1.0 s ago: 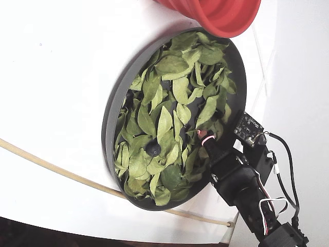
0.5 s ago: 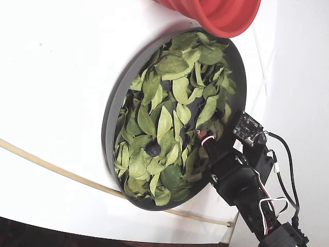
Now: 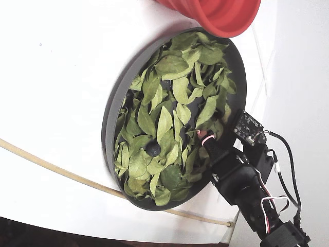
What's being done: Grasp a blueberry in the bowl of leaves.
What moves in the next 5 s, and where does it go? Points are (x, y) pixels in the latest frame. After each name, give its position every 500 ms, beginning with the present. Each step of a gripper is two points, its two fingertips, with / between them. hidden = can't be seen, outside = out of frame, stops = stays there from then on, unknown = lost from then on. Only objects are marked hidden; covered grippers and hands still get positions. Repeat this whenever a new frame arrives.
gripper: (211, 146)/(206, 139) (212, 145)/(208, 138) (218, 143)/(213, 136) (226, 137)/(222, 130) (235, 131)/(232, 124) (234, 126)/(231, 118) (230, 123)/(228, 114) (225, 121)/(223, 111) (226, 118)/(225, 108) (224, 116)/(223, 106) (221, 116)/(221, 106)

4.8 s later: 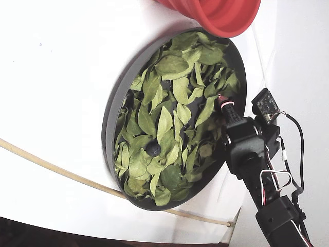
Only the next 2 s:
gripper: (224, 115)/(223, 105) (217, 118)/(216, 110) (215, 118)/(215, 112) (219, 116)/(219, 111) (221, 112)/(221, 107)

